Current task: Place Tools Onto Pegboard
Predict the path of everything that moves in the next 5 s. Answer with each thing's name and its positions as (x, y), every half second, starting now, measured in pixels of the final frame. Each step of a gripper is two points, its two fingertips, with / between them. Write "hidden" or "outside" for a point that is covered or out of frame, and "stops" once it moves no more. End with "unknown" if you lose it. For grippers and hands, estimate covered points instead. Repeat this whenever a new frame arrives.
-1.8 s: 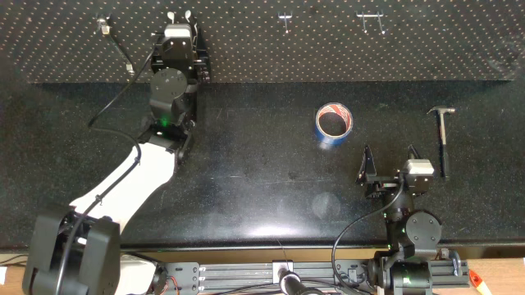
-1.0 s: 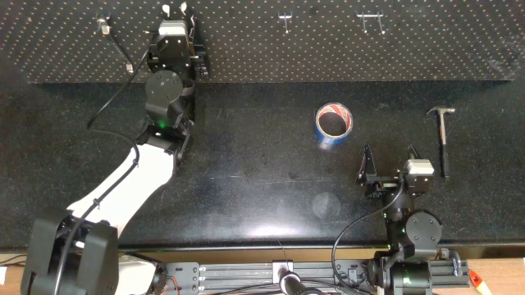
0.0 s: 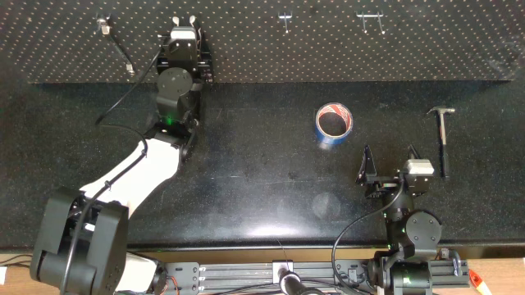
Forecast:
black binder clip with white tips: (184, 35) (190, 42) (197, 48) (203, 54) stops
robot's left gripper: (185, 30)/(209, 30) (173, 23)/(218, 22) (128, 55)/(181, 53) (82, 131)/(127, 123) (102, 146)/(143, 137) (122, 147)/(166, 145) stops
robot's right gripper: (371, 150)/(410, 151) (371, 150)/(410, 151) (371, 150)/(410, 151) (371, 150)/(410, 151) (371, 150)/(410, 151) (371, 150)/(410, 151) (371, 150)/(410, 151) (371, 150)/(410, 151) (361, 127)/(399, 126) (325, 115)/(360, 114) (302, 122)/(338, 119)

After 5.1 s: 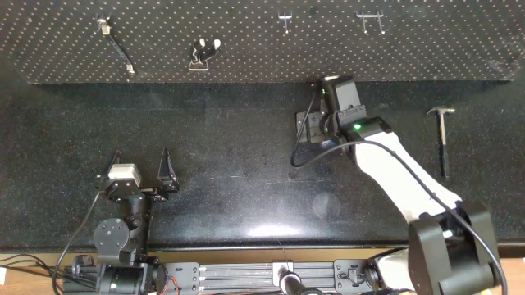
blue tape roll: (334, 124) hidden hidden hidden hidden hidden hidden hidden (301, 34) (294, 34) (287, 33)
robot's right gripper: (302, 125)/(338, 122) (312, 129)/(327, 128) (318, 128)/(325, 127) (324, 126)/(328, 126) (326, 125)/(328, 125) (330, 107)/(331, 107) (284, 62)/(285, 61) (272, 55)/(274, 54) (286, 43)/(288, 43) (283, 44)/(284, 44) (263, 62)/(299, 40)

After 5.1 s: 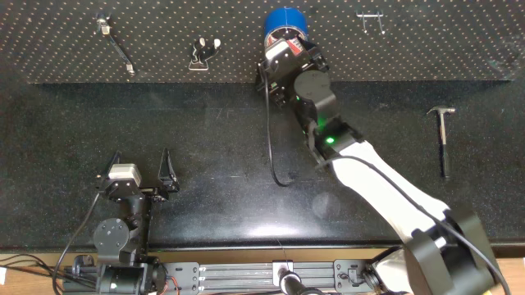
robot's right gripper: (266, 66)/(303, 43) (375, 83)/(427, 75) (437, 117)/(484, 131) (442, 116)/(490, 125) (453, 142)/(499, 146) (427, 170)/(466, 170) (429, 166)/(468, 165) (429, 167)/(461, 167) (433, 167)/(458, 167) (437, 166)/(455, 166) (440, 166)/(452, 166)

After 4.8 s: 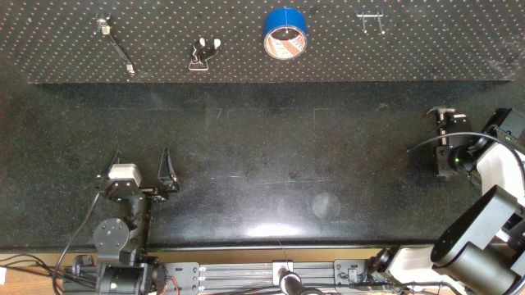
small claw hammer: (443, 141) (442, 141) (438, 140) (437, 140) (437, 139) (429, 121) (413, 96) (396, 71) (385, 52) (381, 44) (371, 43)
robot's right gripper: (438, 166)/(454, 166) (442, 166)/(451, 166) (445, 166)/(447, 166) (445, 166)/(447, 166) (446, 165)/(448, 165) (443, 148)/(445, 147) (418, 130)/(419, 130) (403, 101)/(405, 101) (393, 76)/(395, 76) (385, 69)/(387, 69) (374, 68)/(376, 68)

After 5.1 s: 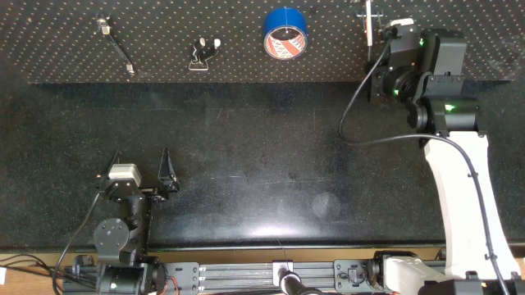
robot's right gripper: (374, 69)/(375, 69) (374, 72)/(375, 72) (355, 78)/(392, 77) (370, 64)/(418, 59) (396, 89)/(455, 84) (401, 137)/(458, 139) (379, 144)/(426, 145) (370, 151)/(414, 151) stops

